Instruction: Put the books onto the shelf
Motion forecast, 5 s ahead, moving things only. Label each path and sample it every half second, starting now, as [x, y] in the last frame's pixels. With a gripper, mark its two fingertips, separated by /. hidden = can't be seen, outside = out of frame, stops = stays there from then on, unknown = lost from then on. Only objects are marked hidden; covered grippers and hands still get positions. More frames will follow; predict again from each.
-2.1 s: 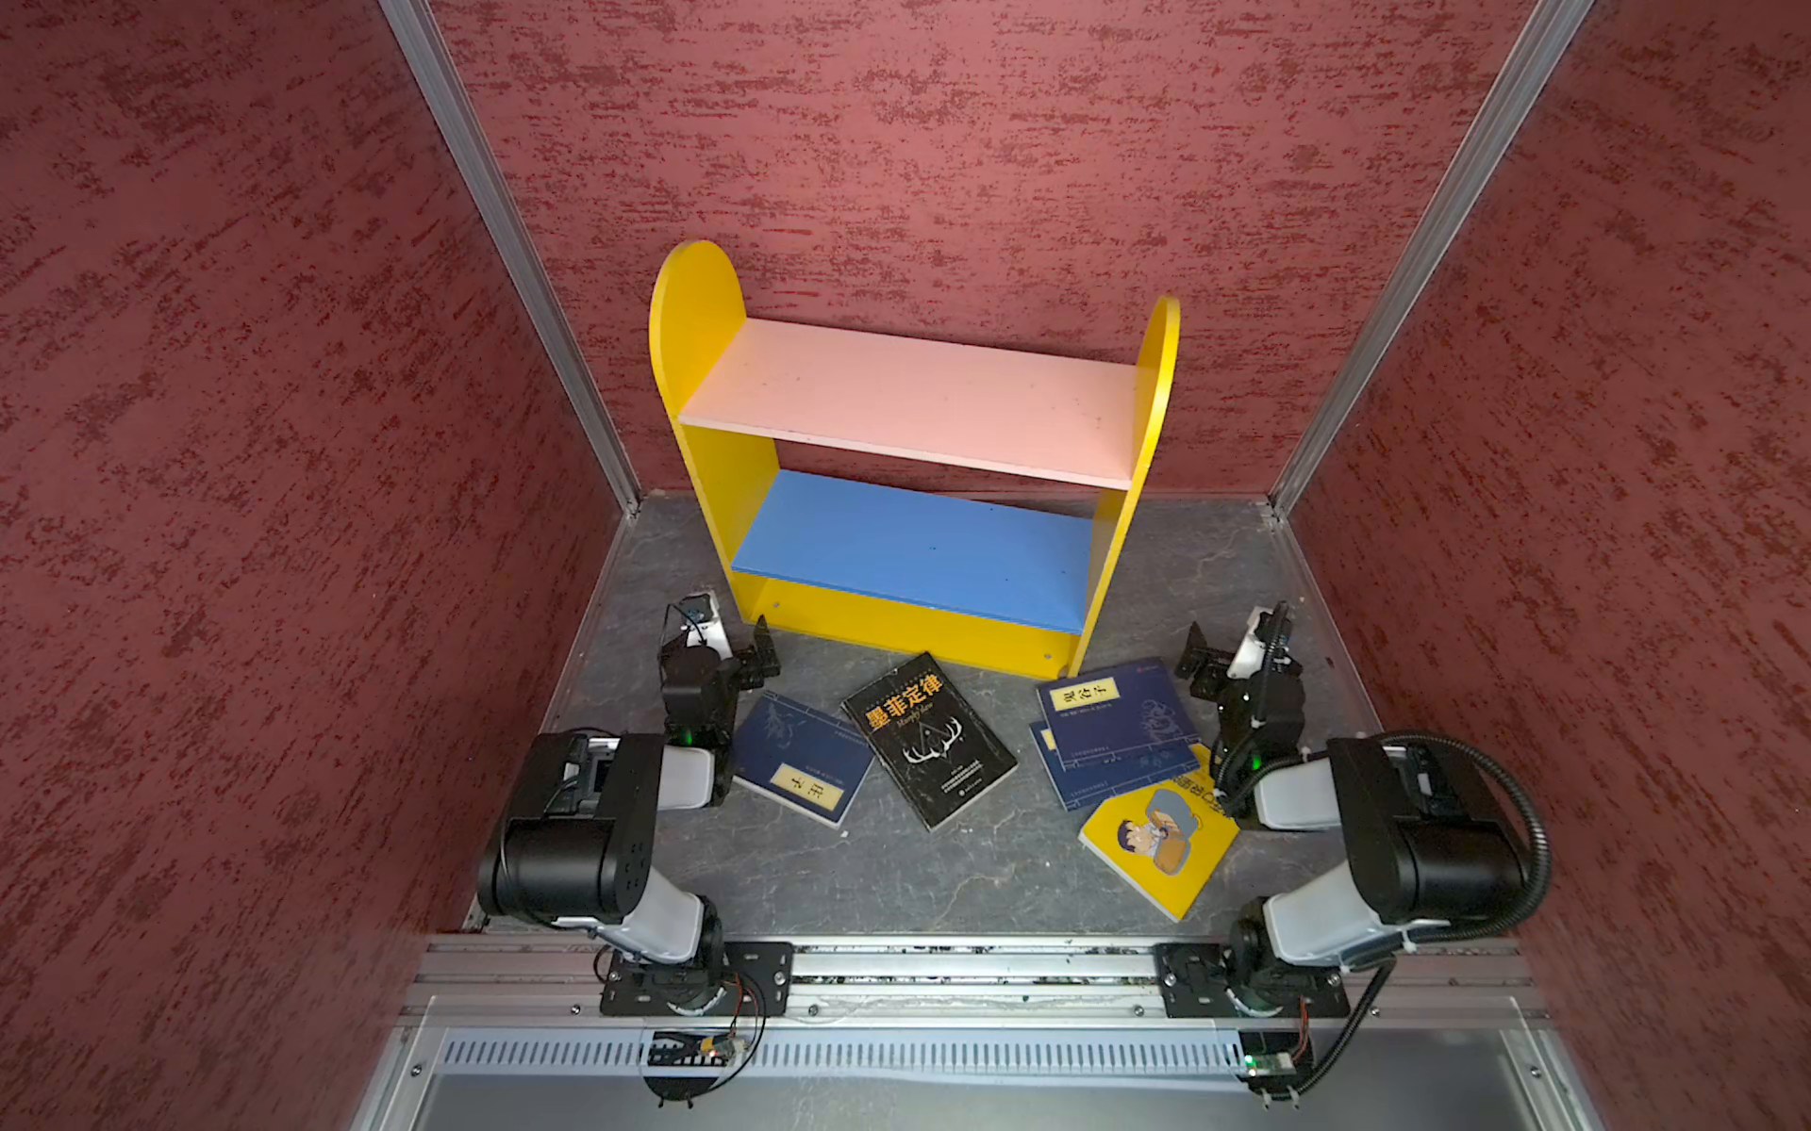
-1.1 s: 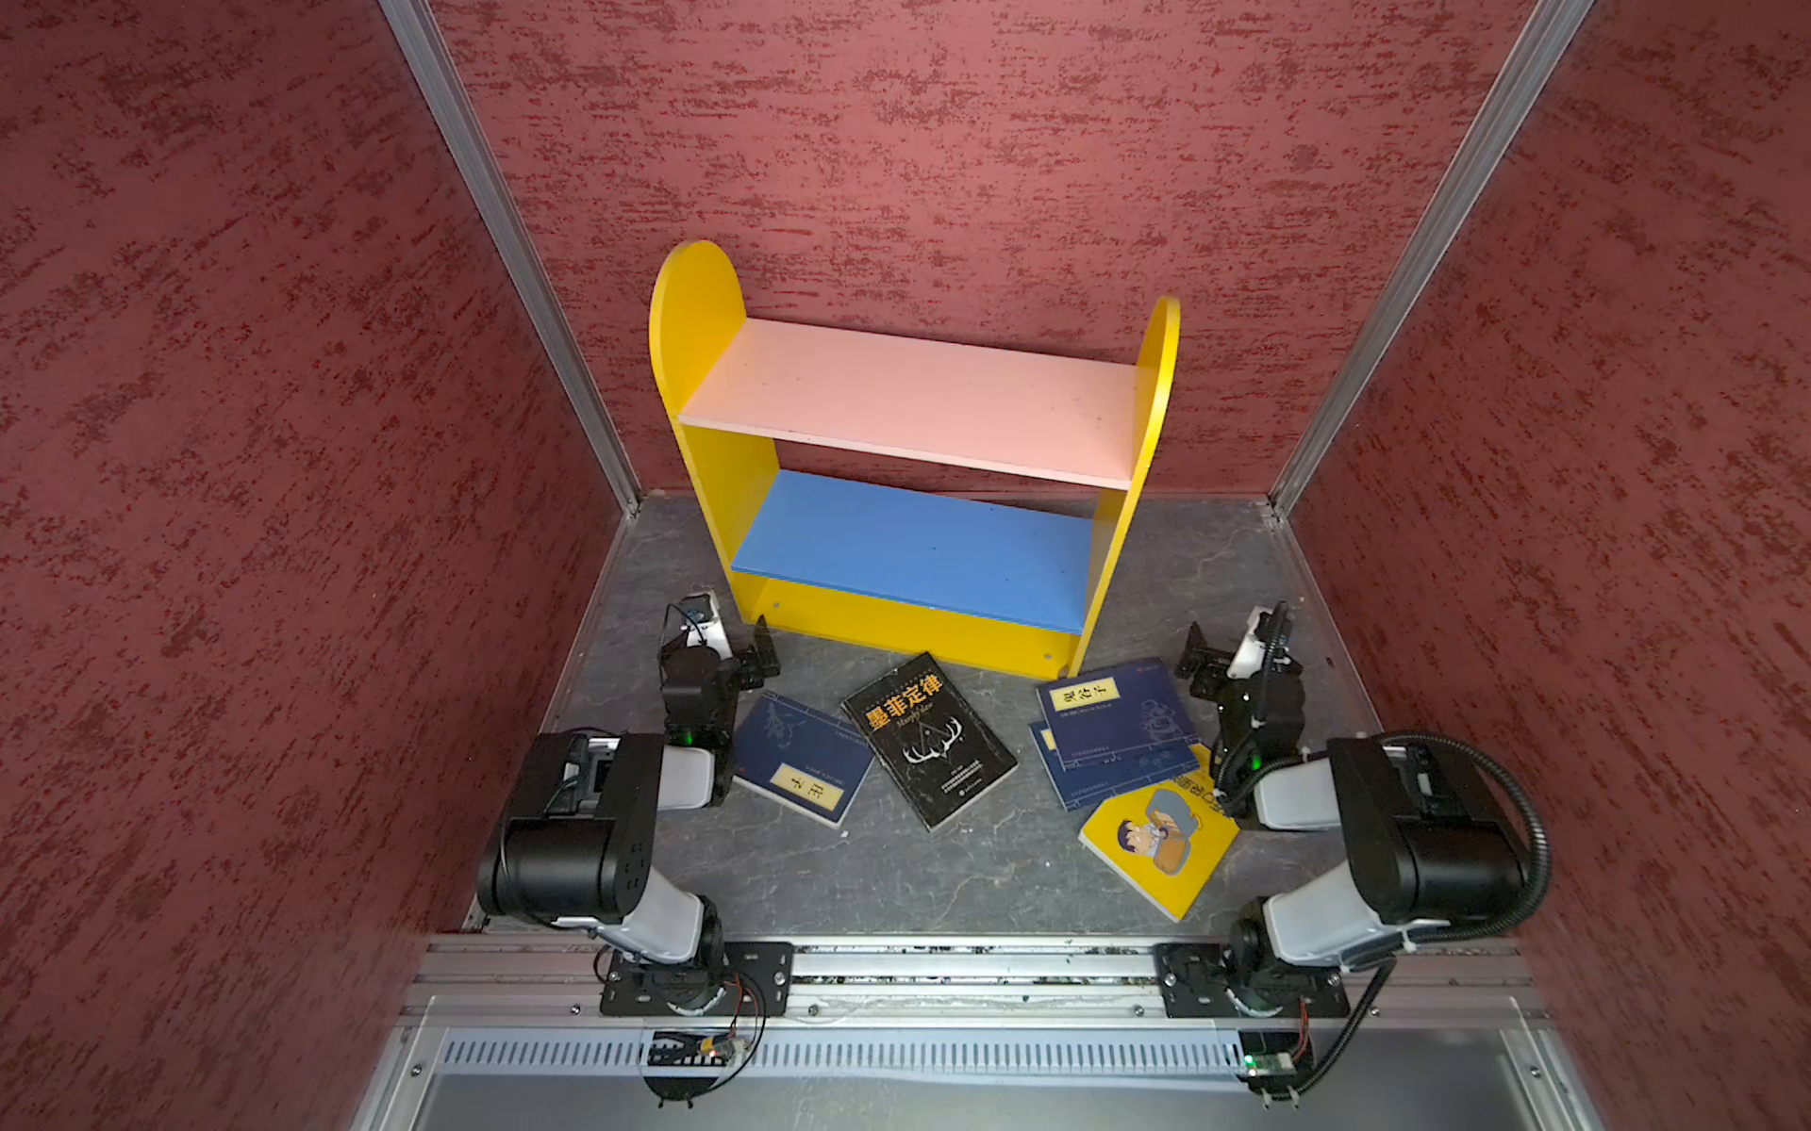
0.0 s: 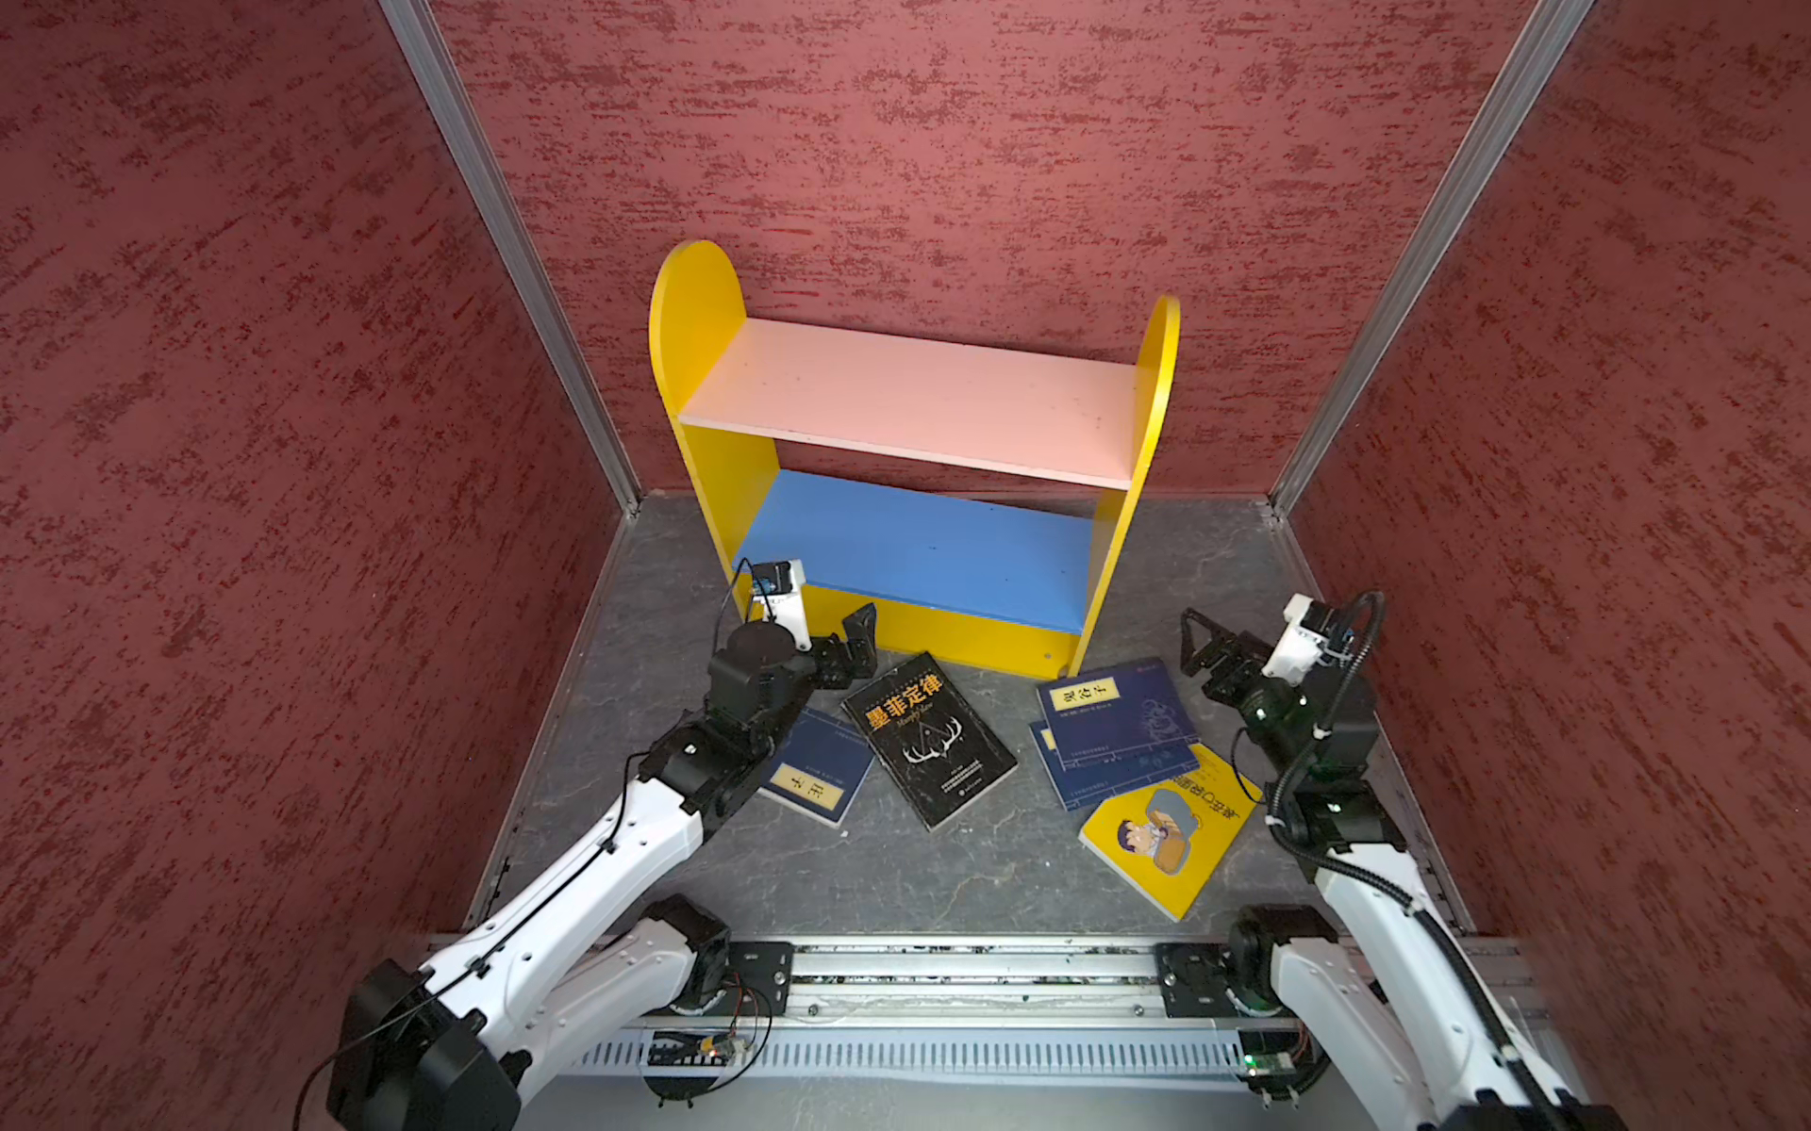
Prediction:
black book with antler cover: [931, 738] [931, 738] [931, 738] [931, 738] [931, 738] [931, 738] [929, 736] [925, 732] [923, 732] [914, 712] [907, 660]
robot's left gripper: [797, 609]/[868, 607] [881, 705]/[944, 693] [856, 729]/[913, 706] [832, 788]/[884, 752] [844, 795]/[883, 752] [875, 791]/[914, 746] [902, 770]/[934, 738] [911, 758]/[932, 737] [904, 764]/[914, 756] [902, 748]/[908, 743] [891, 692]/[896, 688]
robot's right gripper: [1187, 611]/[1239, 633] [1060, 668]/[1091, 691] [1034, 683]/[1067, 712] [1002, 717]/[1061, 727] [968, 726]/[1028, 725] [950, 737]/[1007, 735] [925, 732]/[977, 726] [920, 729]/[970, 723] [936, 726]/[981, 729] [970, 694]/[1009, 712] [1001, 657]/[1032, 679]

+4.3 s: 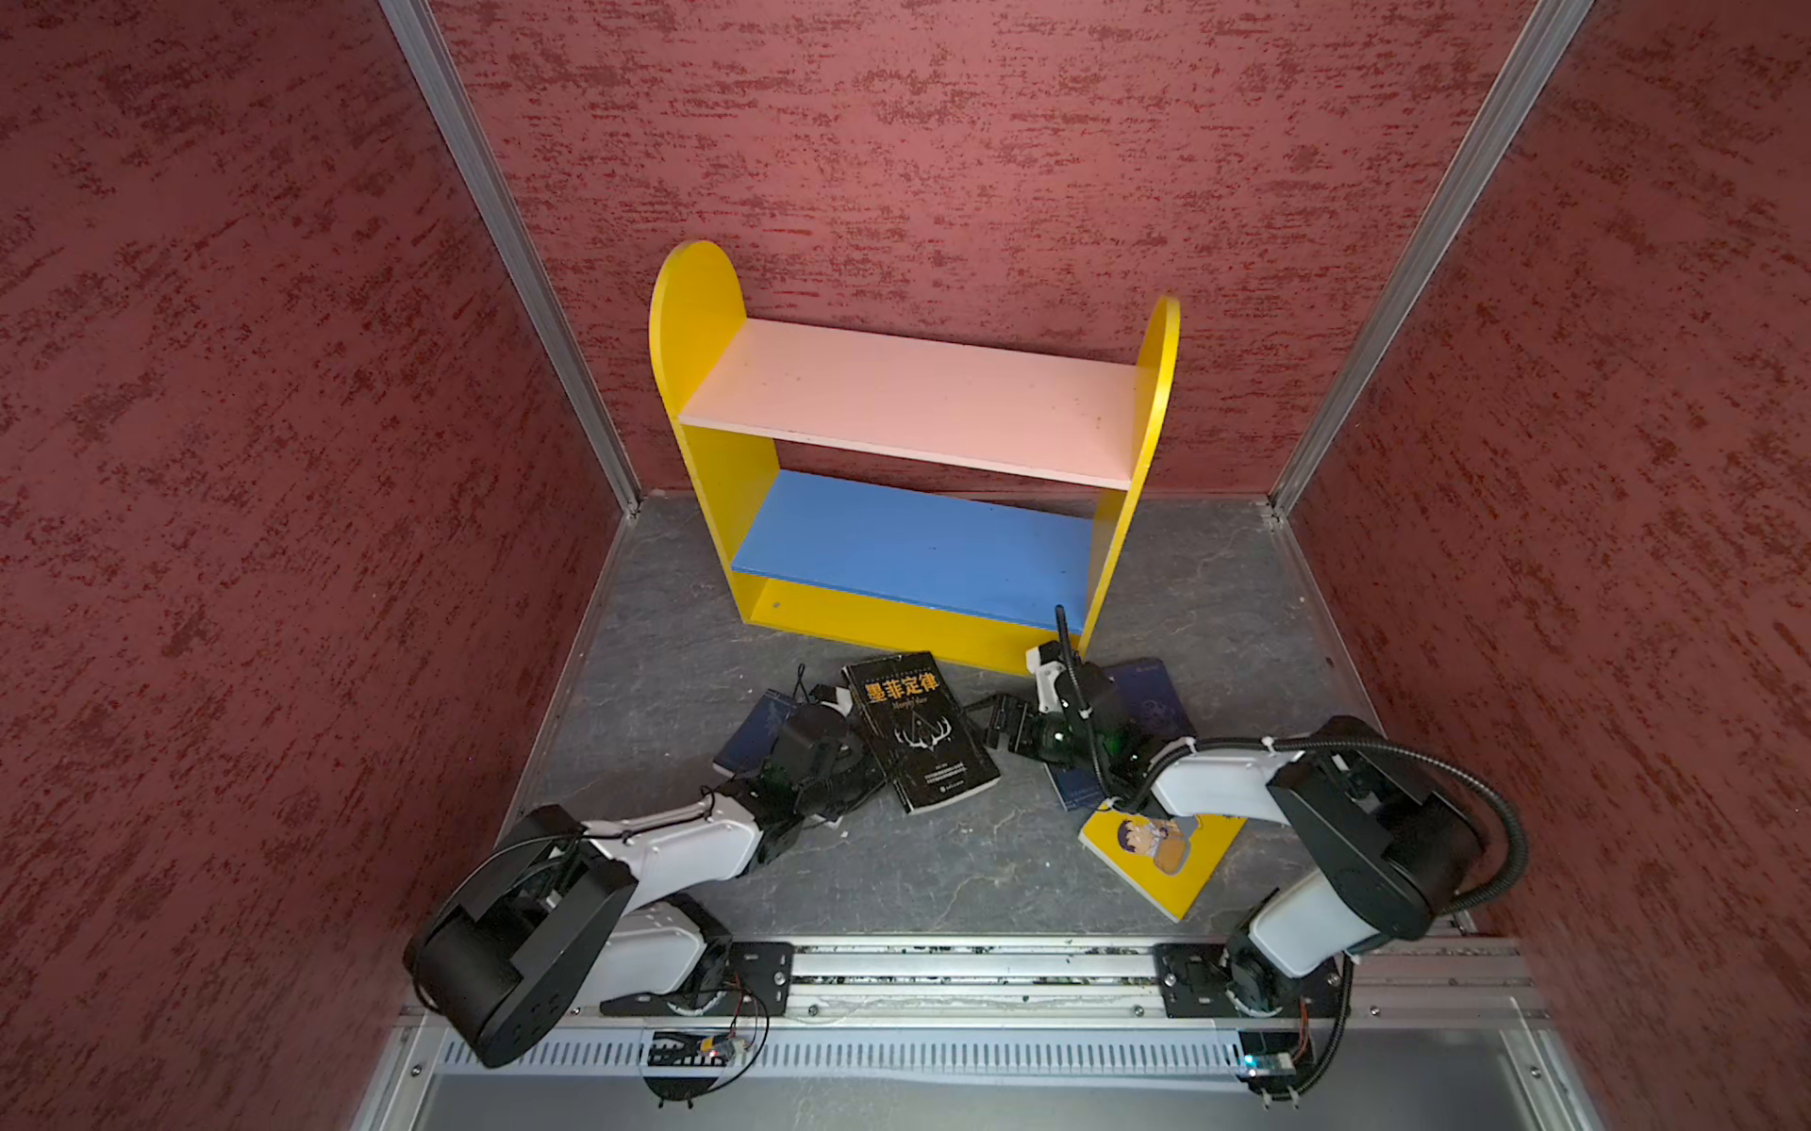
black book with antler cover: [920, 732] [905, 681] [910, 627] [905, 585] [900, 534] [931, 563] [947, 569] [952, 574] stops
robot's left gripper: [903, 757]/[909, 752] [893, 712]/[899, 708] [896, 655]/[901, 651] [904, 614]/[909, 608] [901, 565]/[904, 558] [932, 590]/[935, 584] [954, 600]/[957, 594] [957, 605]/[960, 598] [955, 611]/[958, 604] [942, 626]/[953, 603] [850, 614]/[880, 574]
robot's right gripper: [960, 714]/[1003, 727] [995, 659]/[1028, 681] [1001, 644]/[1031, 662] [1004, 648]/[1034, 670] [1008, 653]/[1034, 677] [1008, 644]/[1031, 670] [1010, 627]/[1028, 654] [986, 641]/[993, 660] [982, 632]/[986, 647] [981, 632]/[981, 638] [988, 627]/[991, 632]

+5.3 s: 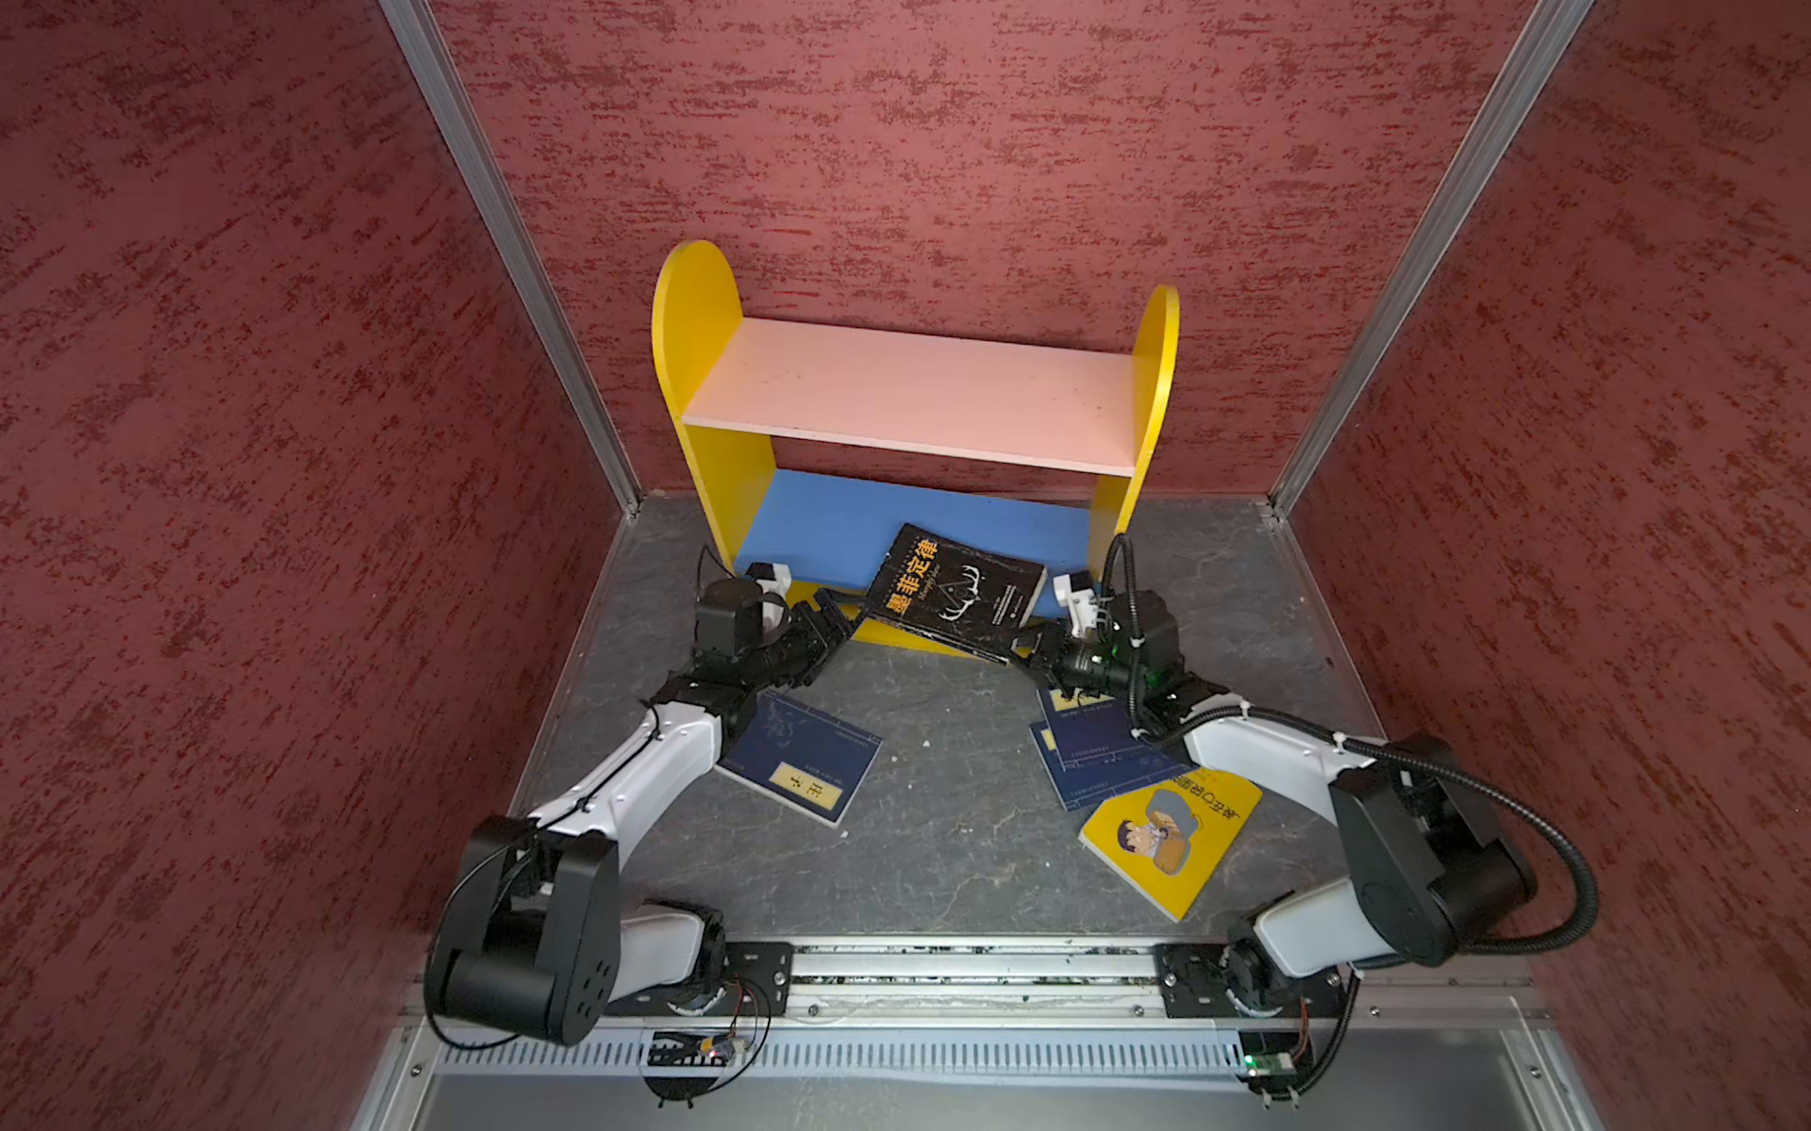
black book with antler cover: [954, 591] [956, 607] [956, 602] [960, 588] [981, 572] [1001, 555] stops
robot's left gripper: [841, 636]/[870, 602] [879, 632]/[894, 609] [885, 618]/[888, 613] [887, 599]/[890, 594] [929, 566]/[932, 562] [946, 560]/[949, 555] stops
robot's right gripper: [996, 636]/[999, 640] [1002, 652]/[1005, 656] [1008, 644]/[1011, 651] [1039, 611]/[1056, 643] [1080, 618]/[1114, 655] stops

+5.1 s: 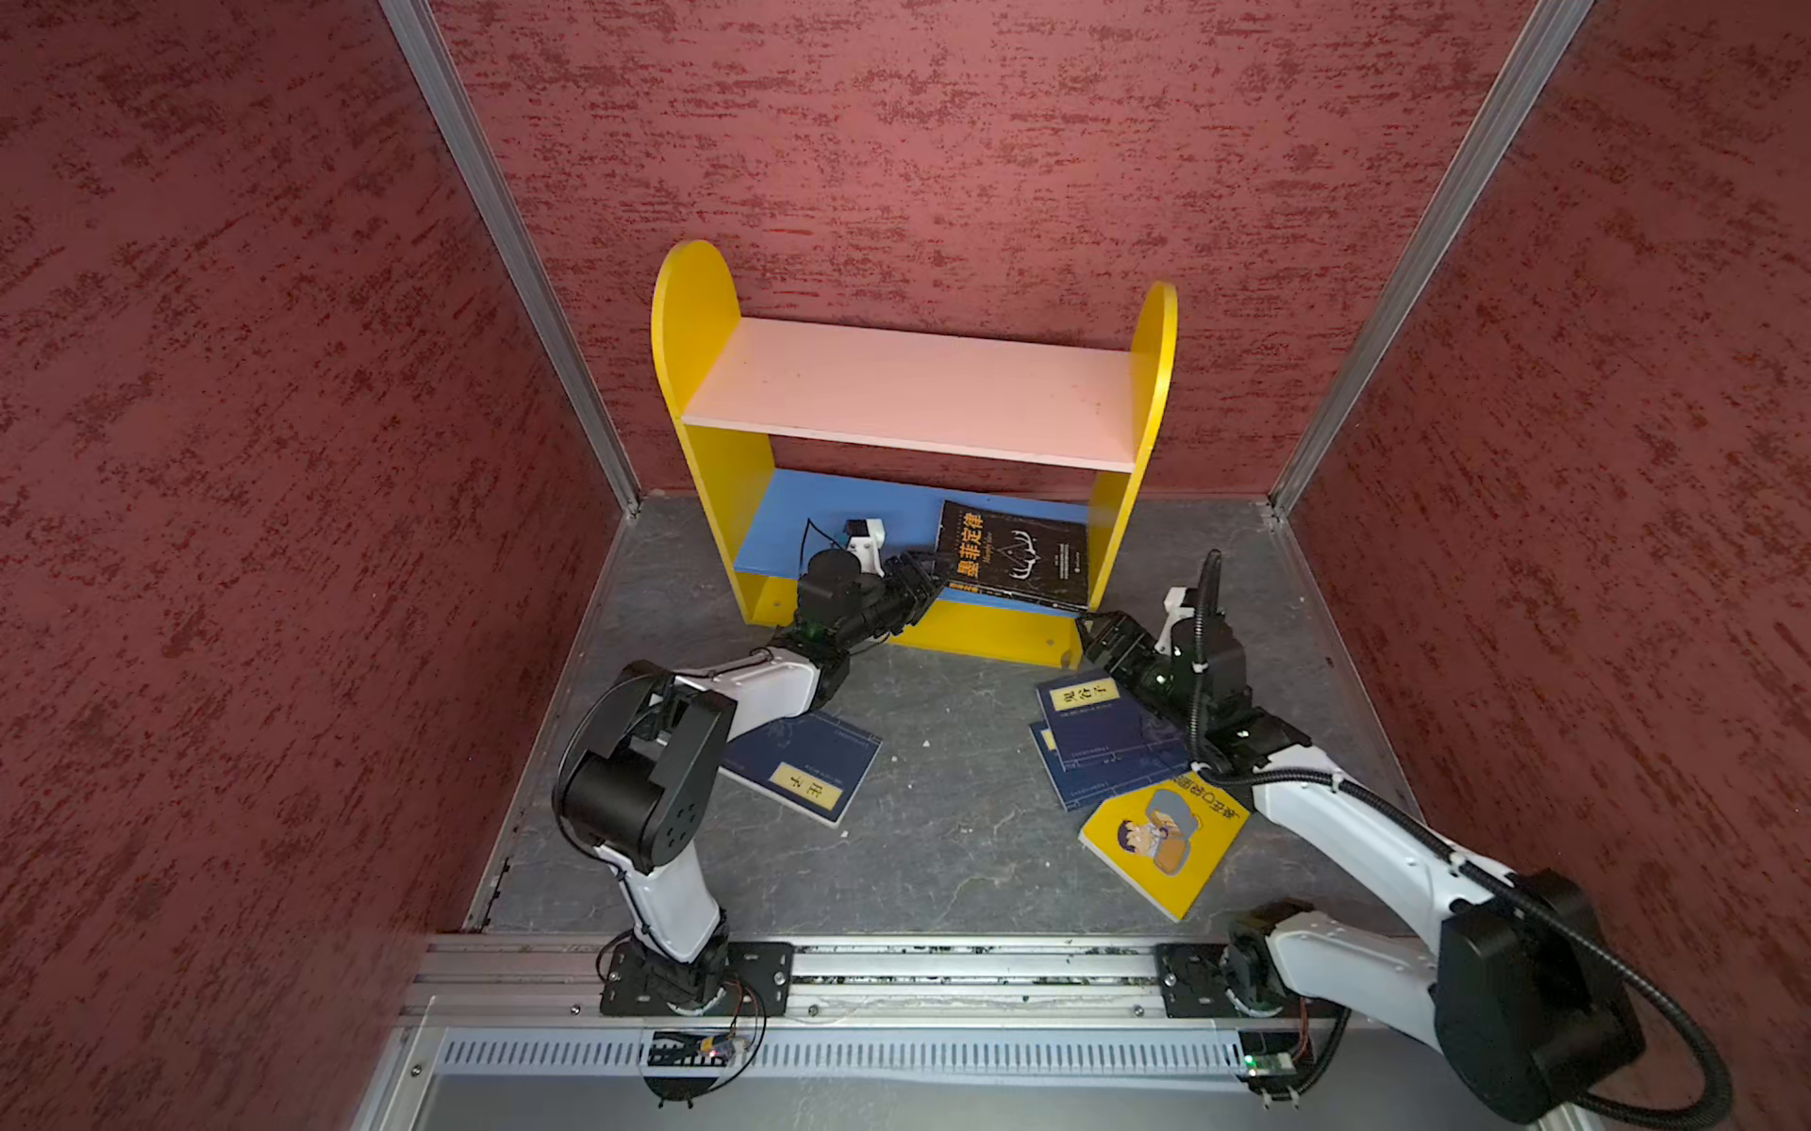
robot's left gripper: [946, 575]/[957, 558] [905, 570]/[946, 534] [917, 559]/[965, 532] [933, 561]/[981, 536] [940, 557]/[986, 532] [944, 553]/[990, 529] [943, 551]/[989, 527] [890, 558]/[943, 540] [908, 664]/[962, 664] [915, 736]/[973, 732] [941, 751]/[1000, 744]
robot's right gripper: [1081, 617]/[1121, 653] [1081, 609]/[1121, 643] [1072, 596]/[1116, 625] [1055, 584]/[1100, 609] [1051, 584]/[1095, 608] [1050, 586]/[1095, 610] [1049, 586]/[1094, 610] [1051, 588]/[1097, 612] [1084, 639]/[1136, 667] [1144, 671]/[1201, 706] [1133, 687]/[1186, 712]

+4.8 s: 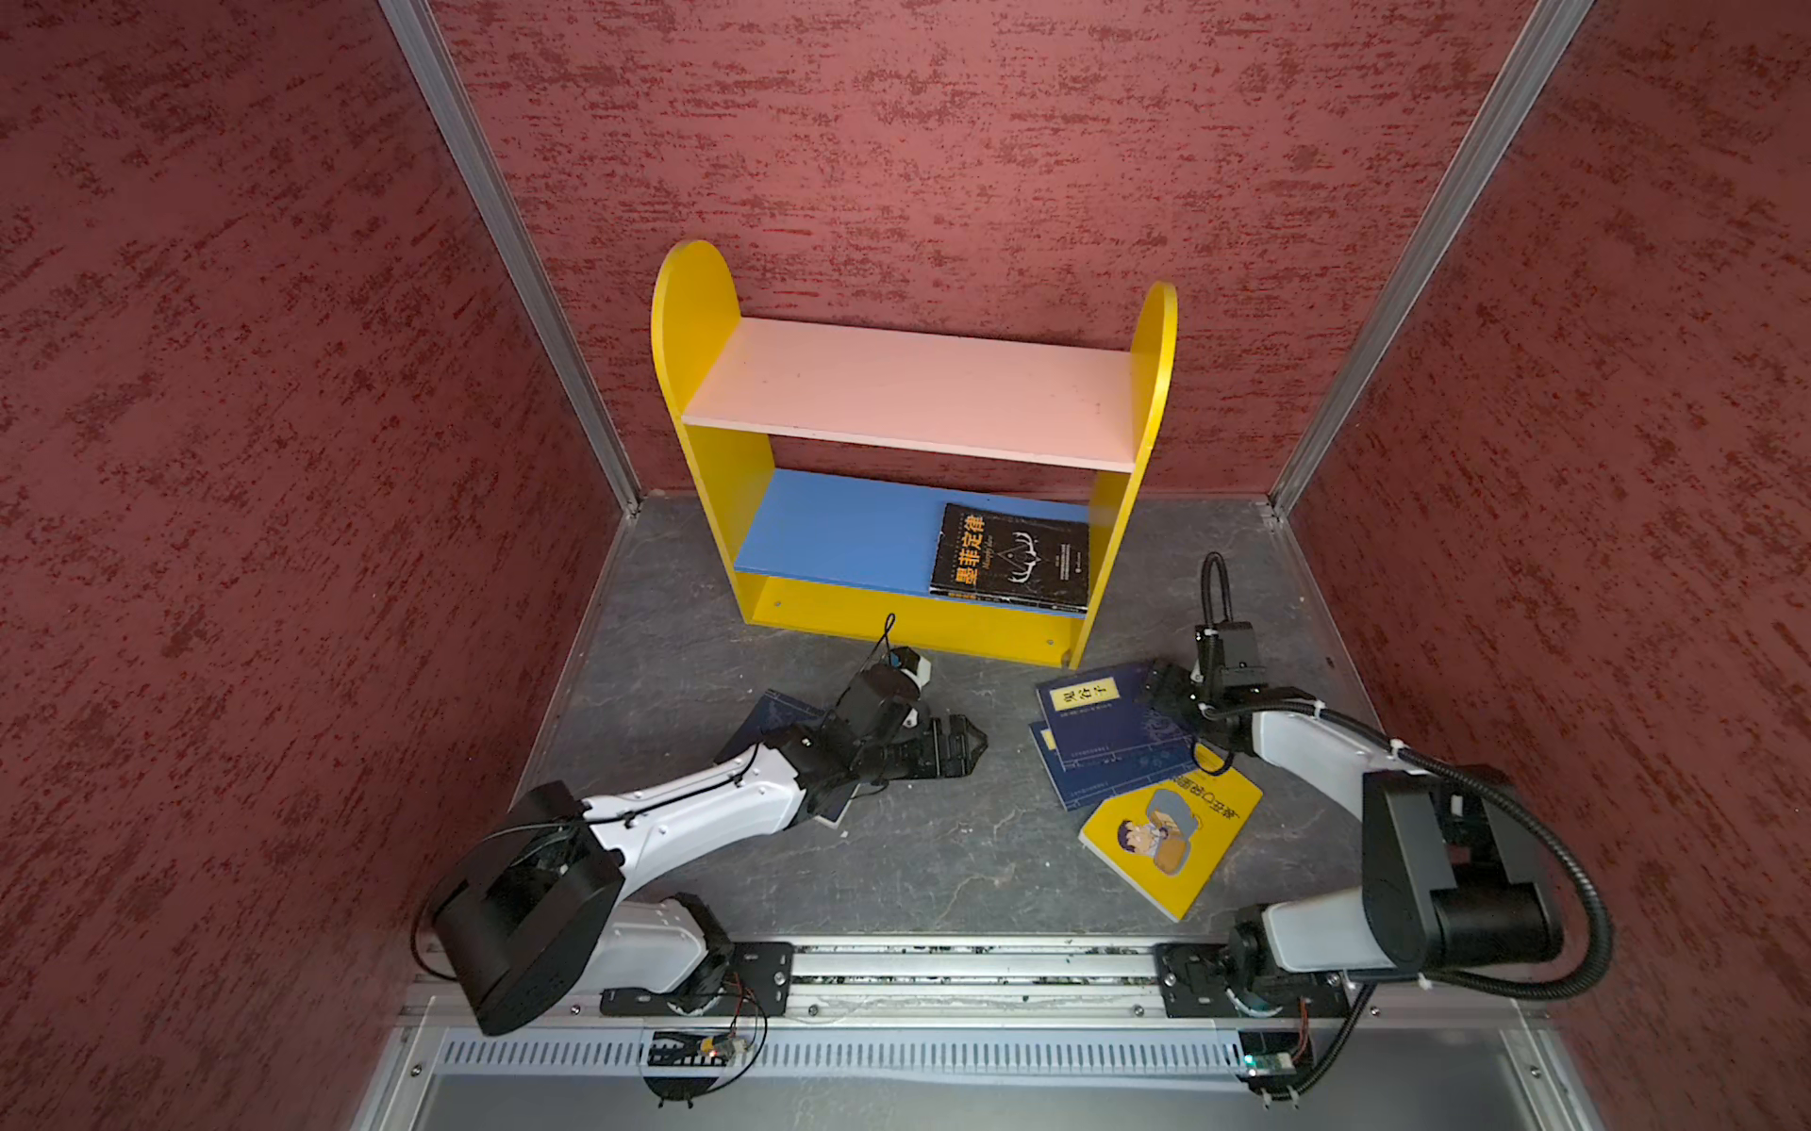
navy book with yellow label: [1118, 713] [1107, 709] [1097, 706] [1080, 702] [1061, 707] [1051, 707] [1027, 707] [967, 705] [933, 709] stops
navy book: [1112, 749] [1109, 748] [1105, 747] [1093, 747] [1070, 752] [1058, 753] [1030, 755] [974, 757] [937, 760] stops
robot's left gripper: [925, 746]/[985, 743] [971, 763]/[1024, 743] [995, 762]/[1048, 735] [991, 755]/[1039, 724] [933, 733]/[979, 698] [916, 738]/[965, 705] [889, 734]/[936, 698] [853, 728]/[897, 688] [830, 732]/[874, 691] [925, 735]/[980, 733] [1058, 802]/[1116, 827]
robot's right gripper: [1141, 685]/[1195, 714] [1126, 688]/[1175, 711] [1119, 691]/[1163, 713] [1104, 690]/[1145, 710] [1082, 700]/[1128, 723] [1076, 701]/[1125, 725] [1042, 703]/[1090, 724] [982, 710]/[1029, 726] [942, 713]/[994, 725] [1065, 645]/[1125, 672] [1171, 661]/[1230, 699]

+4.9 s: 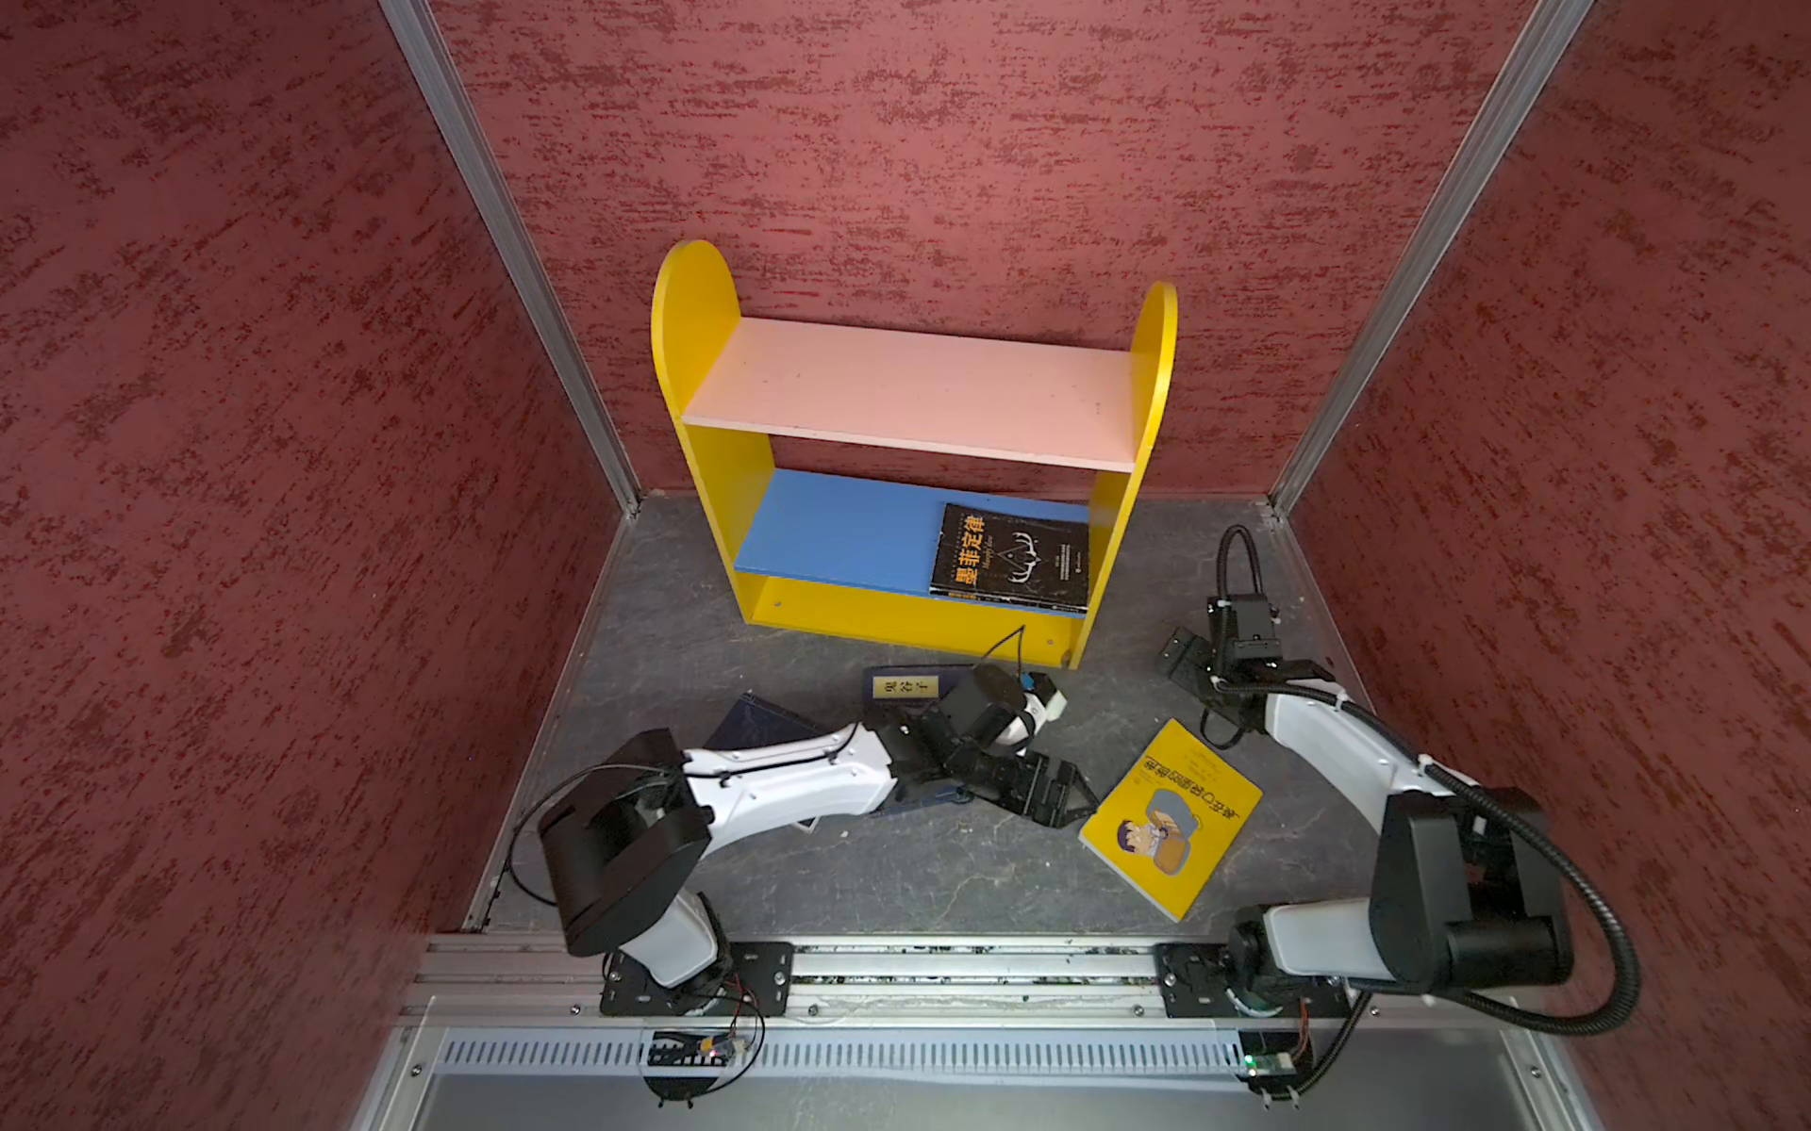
yellow book with cartoon cover: [1169, 820] [1169, 820] [1169, 820] [1164, 810] [1141, 796] [1101, 778] stops
robot's left gripper: [1037, 786]/[1094, 807] [1088, 847]/[1146, 879] [1092, 875]/[1150, 909] [1077, 825]/[1134, 844] [1061, 797]/[1119, 809] [1031, 742]/[1088, 748] [993, 716]/[1055, 718] [986, 765]/[1051, 772] [996, 784]/[1061, 794] stops
robot's right gripper: [1166, 657]/[1225, 695] [1157, 692]/[1215, 730] [1154, 697]/[1210, 735] [1155, 704]/[1210, 746] [1150, 695]/[1200, 741] [1102, 702]/[1148, 746] [1119, 737]/[1171, 785] [1124, 734]/[1183, 778] [1131, 739]/[1192, 781] [1137, 753]/[1198, 796] [1131, 759]/[1186, 799]

